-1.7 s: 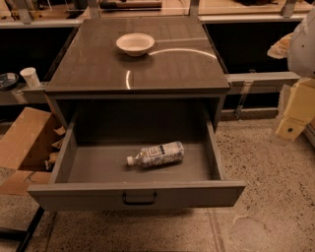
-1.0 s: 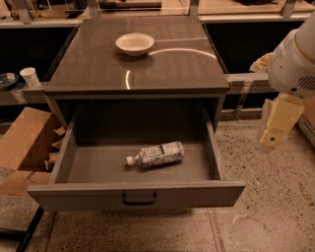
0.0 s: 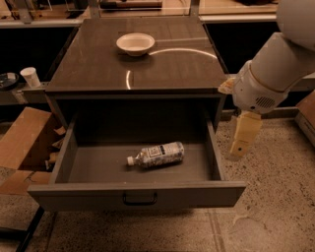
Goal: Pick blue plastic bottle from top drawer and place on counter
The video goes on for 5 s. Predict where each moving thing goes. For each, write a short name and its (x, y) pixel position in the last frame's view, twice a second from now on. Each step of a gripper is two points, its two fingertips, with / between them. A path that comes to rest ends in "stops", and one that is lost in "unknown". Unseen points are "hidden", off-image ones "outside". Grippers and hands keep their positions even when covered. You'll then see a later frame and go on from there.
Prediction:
robot gripper with yellow fingers: (234, 157)/(220, 90) (214, 172)/(196, 109) (202, 181)/(184, 122) (195, 187)/(178, 133) (194, 188)/(177, 134) (196, 184)/(176, 127) (194, 174)/(170, 117) (189, 168)/(166, 114) (187, 167)/(167, 116) (184, 166)/(166, 119) (180, 165)/(164, 125)

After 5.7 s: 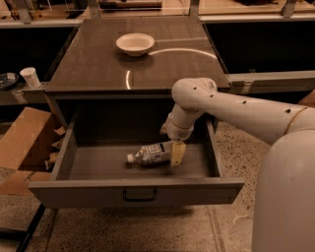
clear plastic bottle: (157, 153) (157, 151) (157, 149) (160, 141) (160, 138) (159, 117) (157, 90) (162, 71) (167, 62) (171, 62) (171, 60)
robot gripper with yellow fingers: (175, 165)/(161, 131) (172, 161)/(162, 134) (169, 157)/(162, 137) (175, 150)/(166, 128) (178, 147)/(167, 125) (175, 127)/(166, 103) (174, 102)/(165, 76) (176, 85)/(172, 59) (179, 76)/(177, 51) (181, 76)/(182, 53) (181, 73)/(183, 52)

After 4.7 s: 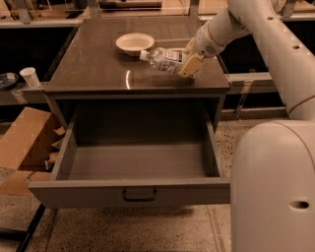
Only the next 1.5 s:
robot gripper with yellow fingers: (182, 76)/(183, 54) (181, 72)/(183, 51) (181, 75)/(183, 46) (181, 81)/(184, 40)

